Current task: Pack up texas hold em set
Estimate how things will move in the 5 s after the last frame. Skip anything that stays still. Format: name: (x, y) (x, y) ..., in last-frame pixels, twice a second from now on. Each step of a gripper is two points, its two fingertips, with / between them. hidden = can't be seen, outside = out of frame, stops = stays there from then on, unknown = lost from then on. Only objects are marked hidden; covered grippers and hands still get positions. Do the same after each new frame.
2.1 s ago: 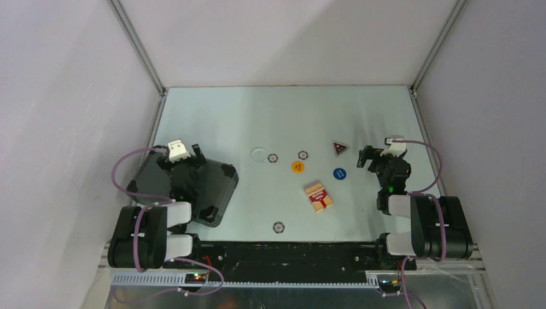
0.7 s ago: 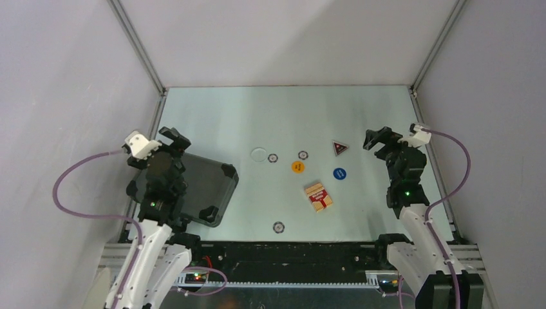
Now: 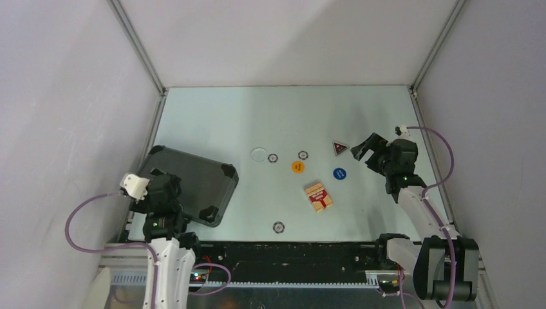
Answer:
black poker case: (183, 185) (183, 185) (185, 184) (194, 181) (195, 180) (195, 180) (195, 180) (195, 180) (195, 180) (195, 180) (189, 177)
robot's left gripper: (151, 199)/(164, 176) (149, 208)/(157, 184) (145, 199)/(153, 177) (161, 189)/(172, 170) (162, 190)/(173, 170) (164, 190)/(175, 170) (153, 169)/(166, 149) (152, 166)/(164, 145) (140, 146)/(154, 127) (145, 154)/(160, 138) (141, 158)/(158, 143)
robot's right gripper: (352, 149)/(369, 160) (339, 150)/(357, 158) (335, 152)/(354, 159) (330, 153)/(349, 160) (286, 170)/(307, 171) (249, 183)/(269, 182) (247, 184)/(267, 183) (248, 186)/(268, 185) (244, 186)/(264, 185) (242, 189)/(263, 188) (242, 182)/(262, 181)

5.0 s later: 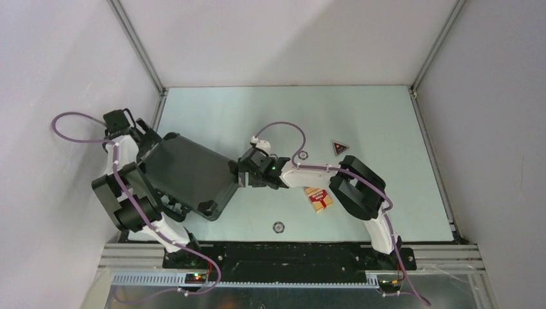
black poker case: (189, 177) (185, 174) (183, 172) (181, 171) (175, 168) (174, 166) (174, 166) (174, 166) (174, 164) (178, 145) (181, 139)
robot's left gripper: (141, 158)/(158, 143) (139, 158)/(156, 143) (146, 159)/(163, 143) (154, 162)/(171, 146) (157, 164)/(174, 147) (190, 186)/(207, 171) (197, 193)/(215, 177) (197, 193)/(215, 177) (198, 192)/(218, 177) (215, 158)/(234, 146) (215, 133)/(236, 123)
robot's right gripper: (242, 181)/(262, 180) (237, 173)/(258, 172) (234, 168)/(255, 166) (233, 166)/(254, 164) (226, 147)/(247, 145) (268, 117)/(290, 121) (284, 114)/(307, 119) (290, 125)/(313, 130) (295, 128)/(318, 134) (297, 132)/(320, 137) (301, 136)/(324, 142)

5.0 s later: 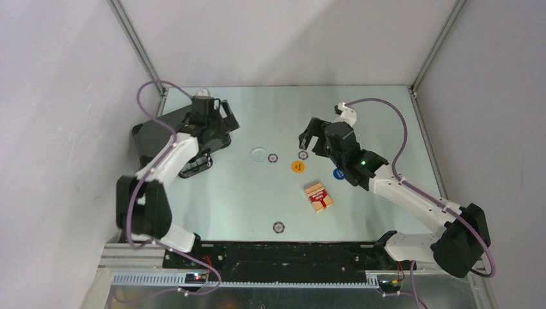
robot's left gripper: (216, 133)/(236, 124) (151, 130)/(170, 113) (136, 136)/(155, 121) (129, 143)/(148, 130) (127, 147)/(144, 133) (137, 142)/(155, 128) (138, 136)/(156, 125) (169, 122)/(188, 113) (138, 140)/(156, 126) stops
robot's right gripper: (301, 136)/(324, 141) (301, 140)/(324, 145) (301, 141)/(323, 146) (298, 142)/(320, 146) (296, 143)/(318, 147) (295, 142)/(317, 146) stops

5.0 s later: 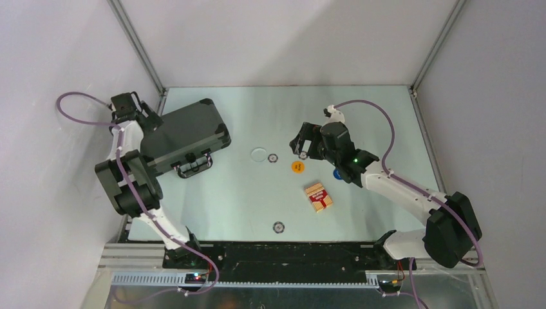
black poker case: (182, 138) (182, 138) (182, 138) (182, 138) (182, 138) (182, 138) (189, 132) (207, 128) (223, 126) (240, 125) (249, 125)
clear round dealer button: (258, 154) (258, 154) (258, 154) (258, 154) (258, 154) (258, 154) (258, 154) (258, 154) (259, 154) (269, 154) (278, 153)
grey and white poker chip: (273, 158) (273, 158) (273, 158) (273, 158) (273, 158) (273, 158) (273, 158) (273, 158) (273, 158) (280, 160) (283, 163)
robot's left gripper: (140, 141)/(158, 125) (128, 137)/(146, 121) (136, 145)/(154, 130) (137, 142)/(155, 129) (138, 141)/(156, 128) (138, 138)/(158, 127) (148, 127)/(168, 118) (167, 121)/(187, 115) (183, 119)/(203, 115) (201, 117)/(221, 115) (208, 119)/(229, 117)

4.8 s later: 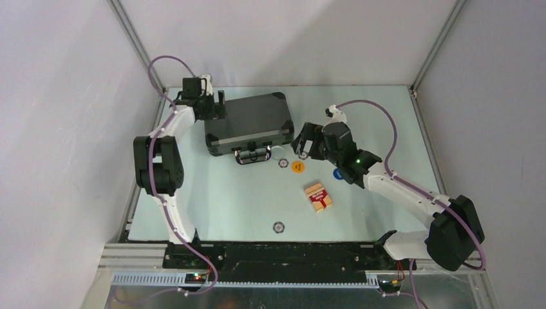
robot's left gripper: (208, 118)/(228, 116) (215, 118)/(236, 113) (191, 134)/(209, 122) (182, 139)/(194, 123) (183, 140)/(193, 123) (182, 142)/(192, 125) (190, 138)/(200, 122) (196, 140)/(205, 123) (202, 134)/(210, 117) (204, 128)/(211, 112) (205, 129)/(212, 112)
robot's right gripper: (293, 143)/(314, 146) (306, 128)/(326, 135) (292, 117)/(308, 126) (278, 115)/(293, 125) (277, 115)/(292, 125) (277, 114)/(292, 124) (277, 110)/(292, 120) (277, 104)/(291, 115) stops

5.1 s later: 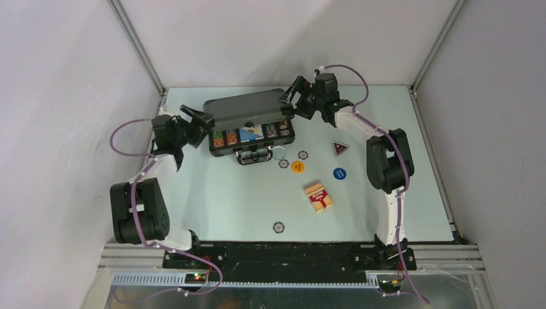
black poker case: (249, 124) (249, 123) (248, 118) (247, 110) (246, 105) stops
robot's left gripper: (208, 131)/(215, 115) (213, 132)/(220, 115) (210, 107)/(216, 90) (208, 83)/(213, 66) (207, 81)/(214, 66) (186, 92)/(203, 80) (149, 146)/(175, 133) (163, 165)/(188, 154) (165, 164)/(190, 154) (171, 163)/(196, 155) (171, 164)/(197, 156)
robot's right gripper: (277, 100)/(291, 111) (277, 100)/(291, 110) (280, 92)/(293, 103) (324, 80)/(337, 91) (328, 94)/(343, 104) (346, 113)/(362, 126) (329, 133)/(349, 140) (303, 152)/(322, 153) (280, 143)/(296, 144) (277, 145)/(292, 147) (275, 146)/(289, 147)

